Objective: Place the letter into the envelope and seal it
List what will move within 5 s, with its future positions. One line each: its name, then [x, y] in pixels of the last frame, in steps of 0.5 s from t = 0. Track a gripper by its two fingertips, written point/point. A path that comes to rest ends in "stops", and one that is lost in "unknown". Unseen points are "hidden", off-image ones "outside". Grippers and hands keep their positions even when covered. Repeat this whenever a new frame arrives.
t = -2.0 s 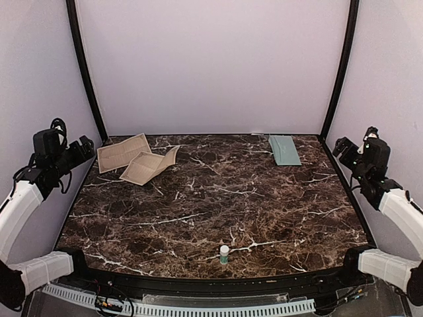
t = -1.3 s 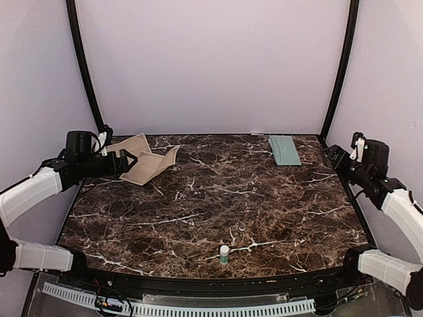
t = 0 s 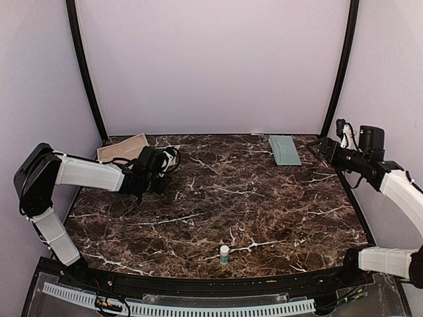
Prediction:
cream lined letter sheet: hidden hidden hidden [201, 139] [216, 165] [230, 190] [230, 192] [229, 195] [227, 196] [230, 200] [229, 200]
robot's left gripper: [154, 171]/[166, 179] [163, 170]/[163, 170] [168, 148]/[168, 148] [188, 139]/[188, 139] [210, 171]/[210, 171] [228, 180]/[228, 180] [240, 186]/[240, 186] [242, 189]/[242, 189] [239, 188]/[240, 189] [221, 181]/[241, 191] [197, 170]/[216, 171]
robot's right gripper: [307, 146]/[323, 154] [307, 144]/[322, 152] [305, 150]/[319, 160] [303, 144]/[316, 157] [262, 145]/[274, 159] [239, 154]/[257, 164] [243, 167]/[258, 172] [245, 170]/[256, 173] [248, 173]/[252, 174] [253, 169]/[254, 169] [262, 177]/[280, 184]

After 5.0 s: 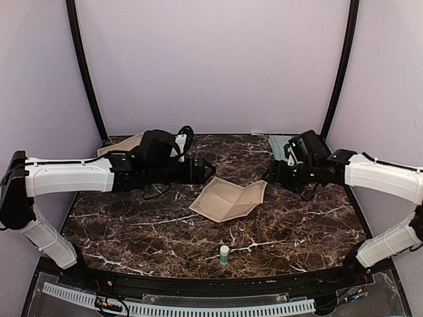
cream lined letter sheet: [229, 200] [228, 200] [228, 200] [229, 198] [232, 164] [227, 145] [224, 140] [220, 139] [218, 140] stops
robot's left gripper: [197, 170]/[216, 171] [185, 176]/[204, 173] [180, 175]/[198, 170] [185, 170]/[203, 165] [183, 158]/[198, 150] [170, 137]/[182, 132] [175, 143]/[185, 141] [182, 146]/[190, 145] [179, 139]/[185, 138] [180, 138]/[184, 137] [183, 142]/[184, 142]
robot's right gripper: [262, 177]/[280, 184] [254, 188]/[269, 196] [250, 193]/[257, 197] [253, 193]/[253, 193] [253, 153]/[253, 153] [258, 131]/[258, 131] [258, 129]/[258, 129] [253, 129]/[253, 129] stops

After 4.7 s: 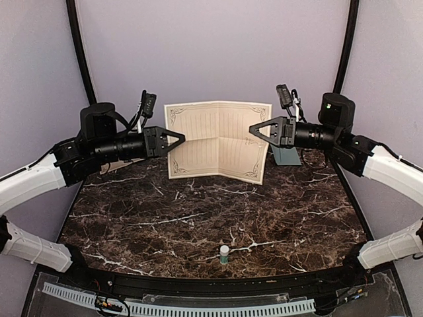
cream lined letter sheet: [218, 141] [214, 142] [209, 137] [205, 127] [206, 134] [206, 147] [205, 155] [204, 160] [203, 163] [206, 162] [212, 150]
robot's left gripper: [181, 139]/[184, 138] [183, 143]/[183, 143] [182, 138]/[182, 138] [175, 128]/[175, 128] [172, 134]/[172, 134] [176, 147]/[176, 147] [181, 153]/[181, 153] [185, 156]/[185, 156] [189, 158]/[189, 158] [194, 161]/[194, 161] [186, 151]/[183, 152]
robot's right gripper: [250, 129]/[250, 129] [250, 129]/[251, 131] [259, 115]/[268, 122] [271, 102]/[284, 110] [266, 129]/[280, 135] [243, 150]/[254, 151] [233, 155]/[237, 152] [228, 157]/[230, 154] [224, 155]/[224, 153] [222, 153]/[222, 152] [231, 141]/[231, 141]

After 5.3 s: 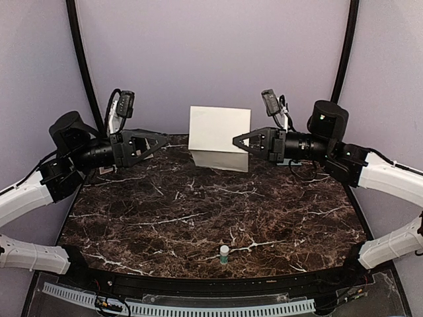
cream lined letter sheet: [219, 139] [217, 144] [214, 150] [214, 154] [214, 150] [217, 157] [207, 179] [195, 194] [193, 194] [192, 195] [189, 184]
robot's left gripper: [170, 138]/[166, 140] [192, 154]/[191, 154] [196, 157]/[195, 158] [197, 156]/[197, 156] [195, 149]/[195, 149] [176, 138]/[179, 138] [191, 133]/[195, 137] [202, 155]/[195, 158] [201, 160]/[199, 161] [200, 167]/[200, 167] [198, 161]/[198, 161]
robot's right gripper: [234, 141]/[234, 141] [231, 149]/[231, 149] [231, 146]/[231, 146] [231, 147]/[232, 146] [232, 148]/[232, 147] [233, 154]/[233, 154] [220, 182]/[220, 182] [206, 189]/[206, 189] [204, 189]/[204, 189] [203, 182]/[207, 179] [200, 169]/[204, 167]

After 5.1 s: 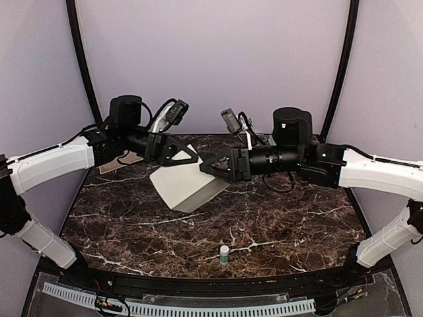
cream lined letter sheet: [188, 179] [189, 183] [191, 186] [190, 186] [189, 185] [188, 184] [187, 183] [193, 186] [198, 188] stops
robot's left gripper: [197, 160]/[197, 160] [197, 158]/[196, 158] [195, 156]/[195, 156] [192, 148]/[192, 148] [189, 146]/[189, 146] [188, 145]/[188, 145] [188, 147]/[188, 147] [184, 141]/[184, 145] [182, 138]/[187, 147] [191, 166]/[194, 172] [192, 170]/[193, 173]
robot's right gripper: [201, 168]/[204, 166] [198, 169]/[199, 168] [199, 172]/[199, 172] [206, 181]/[206, 181] [213, 185]/[214, 183] [215, 190]/[216, 190] [207, 188]/[208, 187] [203, 183]/[203, 182] [205, 176]/[205, 176] [205, 176]/[205, 176] [202, 177]/[202, 177]

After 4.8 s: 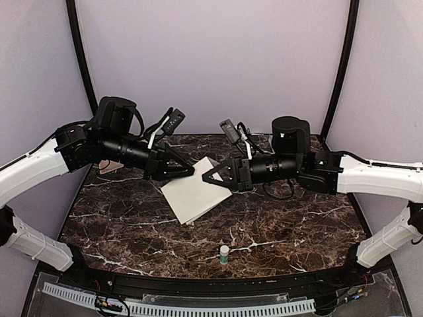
cream lined letter sheet: [196, 190] [196, 190] [197, 190] [198, 196] [199, 200] [199, 203] [199, 203] [198, 200] [197, 198] [190, 193] [189, 193]
robot's left gripper: [191, 168]/[193, 172] [194, 172]/[194, 174] [195, 176]/[195, 176] [195, 180]/[195, 180] [196, 183]/[196, 183] [197, 184]/[197, 184] [197, 186]/[197, 186] [197, 184]/[197, 188] [195, 182]/[195, 183] [188, 178]/[188, 178] [187, 178]/[187, 178]
robot's right gripper: [203, 178]/[203, 178] [202, 177]/[202, 177] [202, 178]/[205, 176] [215, 163]/[221, 159] [198, 172]/[201, 167] [199, 177]/[200, 175] [202, 178]/[203, 178] [203, 178]/[203, 177] [202, 180]/[203, 177] [212, 189]/[212, 188] [215, 182]/[217, 180]

